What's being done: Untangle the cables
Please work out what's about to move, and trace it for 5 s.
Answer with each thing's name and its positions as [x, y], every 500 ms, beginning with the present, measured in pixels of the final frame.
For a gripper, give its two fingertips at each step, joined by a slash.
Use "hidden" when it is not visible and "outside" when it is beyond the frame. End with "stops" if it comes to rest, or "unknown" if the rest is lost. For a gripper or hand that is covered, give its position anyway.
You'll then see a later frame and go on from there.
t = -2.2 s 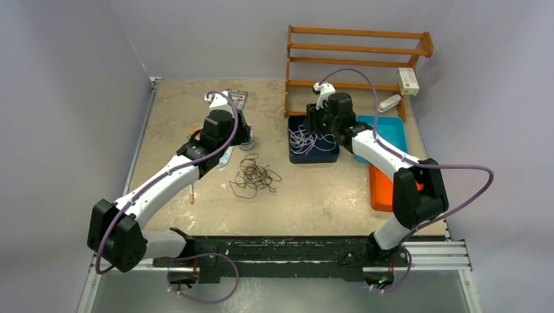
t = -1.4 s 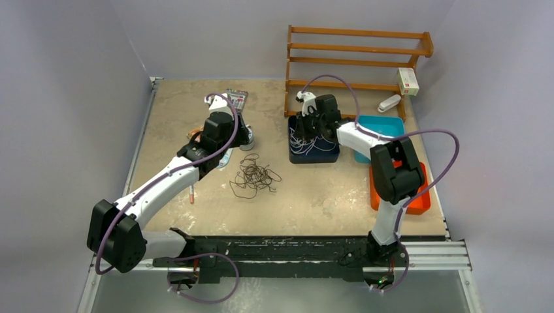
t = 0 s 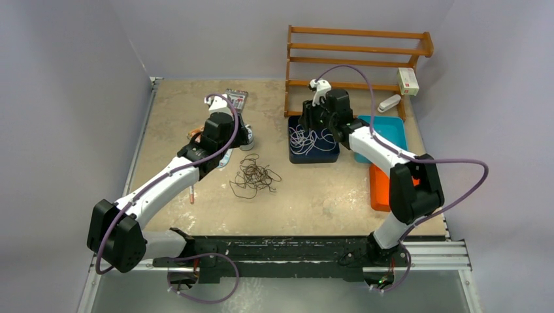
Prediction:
thin dark cable: [255, 172] [255, 172] [255, 172] [255, 172] [255, 167] [255, 160] [256, 153] [256, 148] [256, 145] [260, 137] [267, 127]
thin dark cable: [256, 176] [256, 176] [256, 176] [256, 176] [256, 176] [256, 176] [256, 176] [256, 176] [256, 176] [259, 167] [264, 152]
thin dark cable: [255, 180] [255, 180] [255, 180] [255, 180] [255, 180] [255, 180] [255, 180] [255, 180] [255, 180] [258, 171] [263, 156]
robot's left gripper: [234, 133]/[247, 131] [236, 142]/[248, 140] [249, 158]/[259, 156] [255, 161]/[260, 160] [257, 149]/[258, 149] [258, 132]/[259, 132] [259, 113]/[260, 114] [258, 105]/[259, 106] [256, 100]/[257, 100] [238, 109]/[239, 109] [228, 118]/[239, 117]
robot's right gripper: [299, 121]/[307, 118] [293, 131]/[298, 129] [291, 140]/[296, 138] [301, 138]/[308, 135] [308, 136]/[317, 134] [316, 125]/[329, 123] [303, 127]/[317, 120] [268, 132]/[278, 123] [256, 137]/[259, 135] [260, 108]/[260, 108] [265, 103]/[265, 103]

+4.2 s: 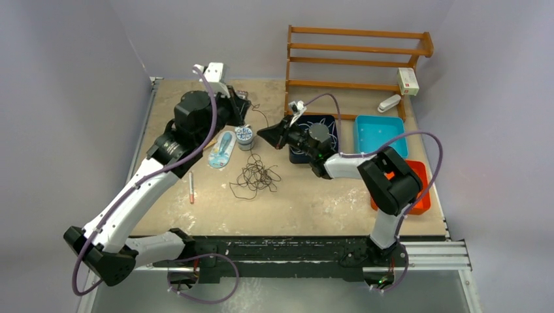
thin dark cable: [256, 143] [263, 132] [266, 128] [261, 136] [258, 140] [258, 139] [259, 137] [269, 118] [284, 100] [321, 101] [355, 118]
thin dark cable: [256, 176] [262, 161] [264, 154] [262, 166] [261, 174] [261, 173] [261, 173] [262, 174] [262, 176] [259, 175] [257, 174]
thin dark cable: [255, 180] [260, 164] [263, 158] [261, 170] [261, 179] stops
robot's left gripper: [249, 101]/[250, 101] [233, 114]/[237, 114] [225, 127]/[238, 126] [226, 134]/[241, 138] [249, 145]/[265, 160] [252, 138]/[265, 147] [256, 140]/[266, 146] [256, 158]/[259, 160] [246, 151]/[256, 153] [237, 138]/[258, 134] [230, 125]/[255, 122]
robot's right gripper: [258, 131]/[258, 131] [264, 98]/[264, 98] [262, 103]/[262, 103] [257, 110]/[257, 110] [256, 115]/[256, 115] [256, 115]/[256, 115] [256, 113]/[256, 113] [265, 105]/[265, 105] [282, 84]/[282, 84] [333, 93]/[333, 93] [377, 105]/[377, 105]

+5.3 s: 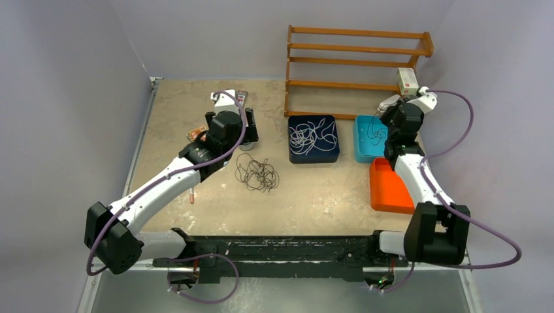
thin dark cable: [256, 173] [256, 173] [256, 173] [256, 173] [256, 173] [257, 173] [258, 173] [258, 171] [255, 163] [254, 157] [254, 154]
robot's left gripper: [229, 127]/[254, 125] [230, 130]/[255, 129] [231, 131]/[255, 130] [231, 132]/[255, 131] [232, 146]/[250, 143] [222, 173]/[237, 170] [232, 173]/[240, 172] [236, 164]/[237, 163] [238, 139]/[240, 139] [246, 131]/[247, 131] [250, 128]/[251, 128]
robot's right gripper: [390, 107]/[390, 107] [384, 118]/[384, 119] [378, 125]/[383, 129] [389, 112]/[395, 117] [353, 113]/[360, 115] [321, 123]/[328, 123] [319, 120]/[326, 120] [317, 114]/[325, 113] [294, 124]/[301, 117] [266, 139]/[272, 127] [253, 131]/[260, 119]

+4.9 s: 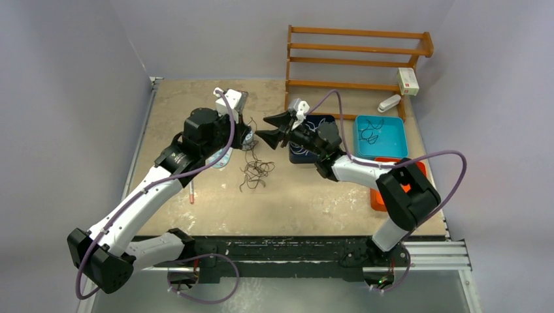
thin dark cable: [254, 154] [255, 155] [252, 132] [256, 106] [257, 90] [256, 86] [256, 89] [257, 92] [259, 94] stops
thin dark cable: [256, 173] [258, 171] [252, 162] [251, 165] stops
robot's left gripper: [249, 127]/[250, 128] [252, 121]/[253, 122] [252, 90]/[253, 90] [244, 65]/[245, 66] [232, 43]/[233, 44] [231, 39]/[232, 40] [232, 50]/[233, 51] [234, 55]/[236, 55] [238, 57]/[239, 57] [241, 58]/[242, 59] [243, 60]/[244, 61]
robot's right gripper: [255, 131]/[262, 119] [241, 130]/[248, 119] [239, 142]/[245, 132] [246, 159]/[252, 152] [252, 168]/[258, 161] [257, 163]/[264, 155] [268, 148]/[277, 138] [280, 140]/[292, 128] [282, 138]/[294, 123] [270, 134]/[279, 119] [258, 127]/[265, 115]

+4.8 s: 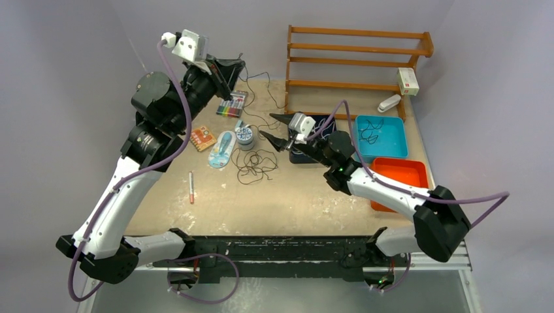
thin dark cable: [261, 96] [261, 96] [262, 96] [262, 94] [292, 98] [336, 99] [379, 118] hidden hidden hidden hidden
robot's left gripper: [242, 60]/[243, 60] [243, 61]/[245, 62] [243, 62]/[245, 63] [247, 76]/[251, 77] [244, 81]/[255, 85] [246, 85]/[256, 88] [248, 89]/[259, 93] [252, 91]/[262, 94] stops
robot's right gripper: [259, 130]/[268, 115] [261, 120]/[265, 113] [263, 119]/[264, 118] [278, 109]/[278, 109] [296, 98]/[296, 98] [335, 99]/[335, 99] [374, 118]/[374, 118] [406, 140]/[406, 140] [419, 140]/[419, 140] [424, 142]/[424, 142] [410, 154]/[410, 154]

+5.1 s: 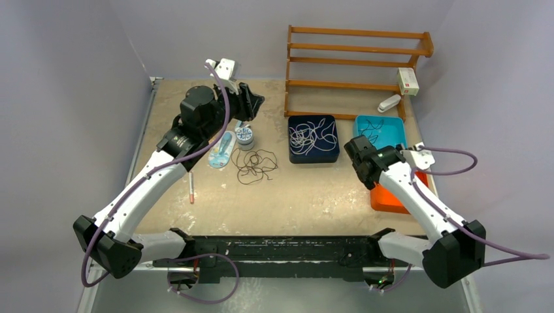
white cable: [313, 137] [313, 137] [313, 137] [313, 137] [313, 137] [313, 137] [313, 137] [313, 137] [313, 137] [307, 136] [299, 136]
thin dark cable: [370, 131] [370, 131] [370, 131] hidden [370, 131] [370, 131] [370, 131] [369, 131] [368, 131] [350, 128] [339, 126]
thin dark cable: hidden hidden hidden [389, 183] [390, 183] [390, 183] [389, 183] [388, 182] [387, 182] [371, 178] [363, 175]
navy tray: [313, 139] [313, 139] [313, 139] [313, 139] [313, 139] [313, 139] [313, 139] [313, 139] [313, 139] [308, 139] [301, 138]
teal tray: [381, 138] [381, 138] [381, 138] [381, 138] [381, 138] [381, 138] [380, 138] [379, 138] [377, 138] [359, 134] [348, 132]
orange tray: [400, 186] [400, 186] [400, 186] [400, 186] [400, 186] [400, 186] [398, 185] [397, 185] [395, 184] [378, 180] [370, 177]
robot's left gripper: [253, 94]/[263, 97] [253, 94]/[263, 97] [254, 95]/[264, 98] [255, 95]/[264, 98] [255, 100]/[264, 103] [254, 101]/[264, 104] [254, 103]/[264, 105] [254, 103]/[263, 105] [252, 104]/[262, 107] stops
robot's right gripper: [409, 156]/[409, 156] [401, 166]/[401, 167] [398, 157]/[404, 175] [367, 110]/[391, 124] [365, 98]/[390, 109] [378, 138]/[394, 157] [370, 141]/[384, 159] [372, 145]/[383, 160] [360, 149]/[370, 160] [339, 146]/[350, 154] [344, 136]/[361, 148]

